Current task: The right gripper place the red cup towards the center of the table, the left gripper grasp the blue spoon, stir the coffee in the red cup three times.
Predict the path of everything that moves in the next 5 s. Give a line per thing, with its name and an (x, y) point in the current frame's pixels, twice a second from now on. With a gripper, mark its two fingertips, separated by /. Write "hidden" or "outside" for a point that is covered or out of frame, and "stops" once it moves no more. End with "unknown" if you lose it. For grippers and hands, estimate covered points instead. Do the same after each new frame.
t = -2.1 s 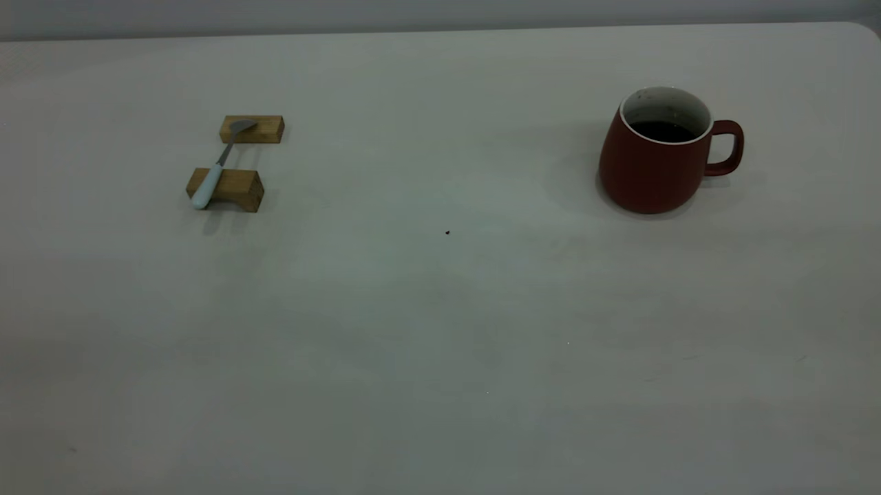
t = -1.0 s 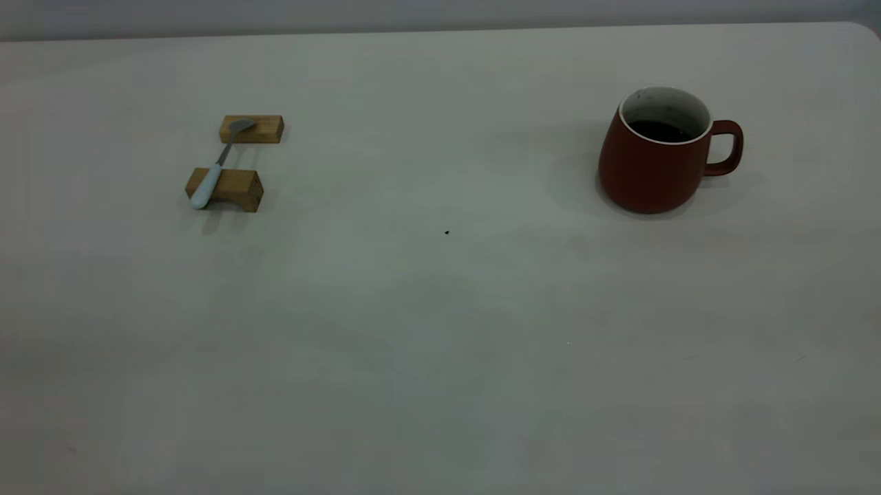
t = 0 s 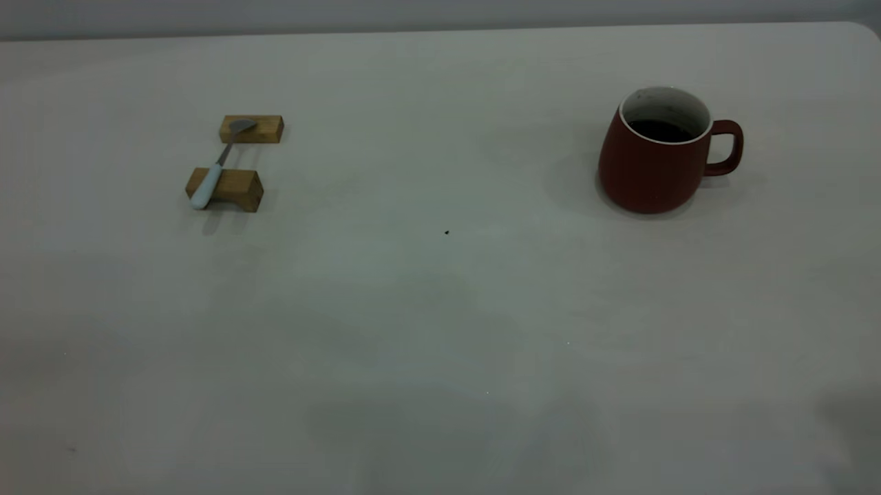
red cup: (662, 150) (662, 150) (662, 150) (661, 150) (660, 150) (652, 151) (630, 156) (599, 159) (533, 167) (483, 172) (469, 173)
robot's right gripper: outside outside (790, 115)/(814, 76) (750, 133)/(765, 85) (728, 162)/(729, 114) (699, 177)/(695, 138) (686, 175)/(686, 156) (658, 179)/(659, 164) (584, 185)/(586, 170) (523, 190)/(527, 174) (509, 202)/(523, 159)

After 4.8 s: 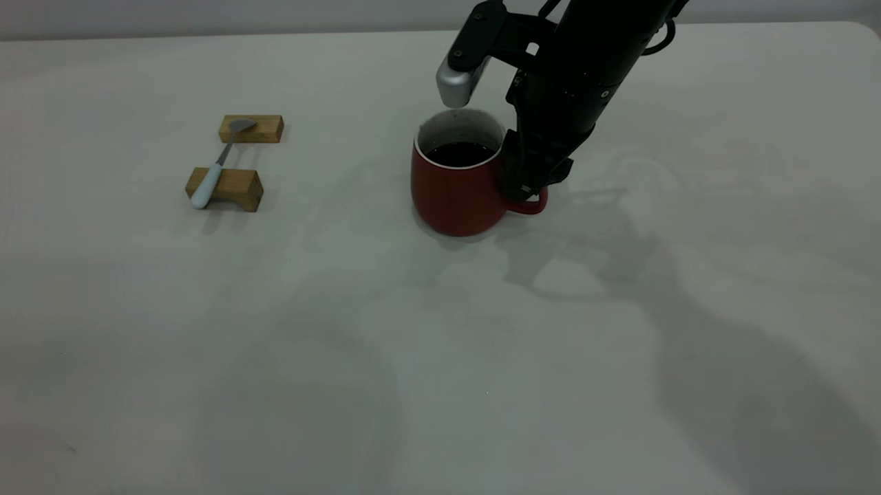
robot's right gripper: (512, 195)/(522, 165) (524, 136)/(547, 88) outside outside outside outside outside outside outside stops

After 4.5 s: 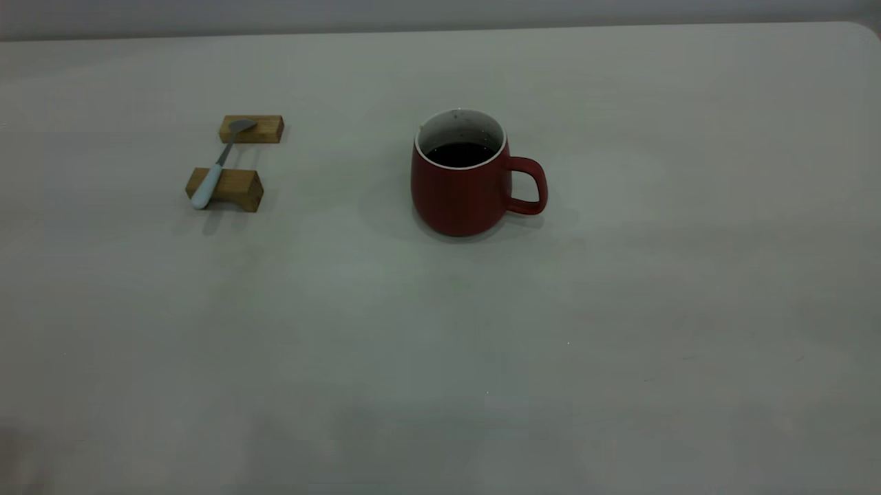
blue-handled spoon: (220, 165) (220, 165) (220, 165) (220, 165) (224, 163) (250, 130) (348, 48) (440, 37) (461, 102) (470, 116) (476, 120)
robot's left gripper: outside outside (105, 121)/(179, 116) (164, 186)/(226, 183) (194, 211)/(237, 209) (215, 187)/(230, 185) outside outside (484, 68)/(484, 58) (498, 81)/(497, 75) (492, 66)/(491, 54)

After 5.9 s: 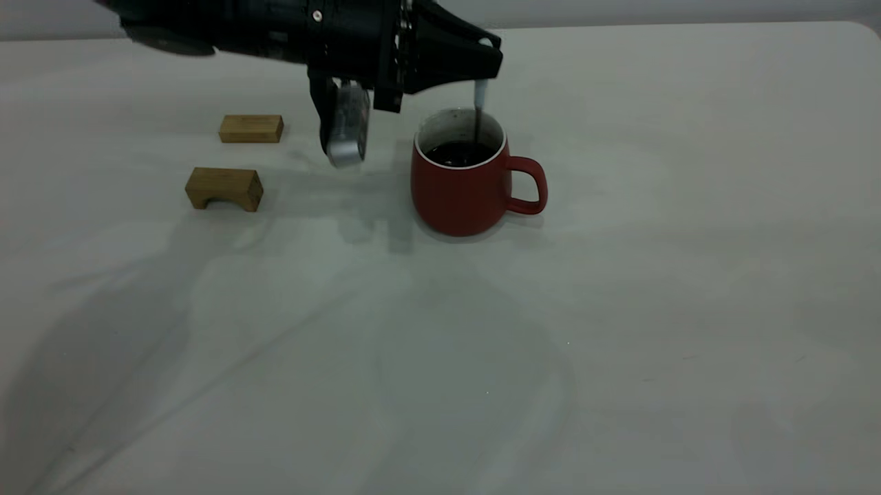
blue-handled spoon: (478, 114) (474, 123) (471, 131) (470, 132) (474, 128) stops
robot's left gripper: (500, 64)/(500, 54) (485, 88)/(485, 76) (495, 88)/(495, 78) (494, 85)/(493, 73) (506, 33)/(505, 6) (446, 30)/outside outside outside outside outside outside

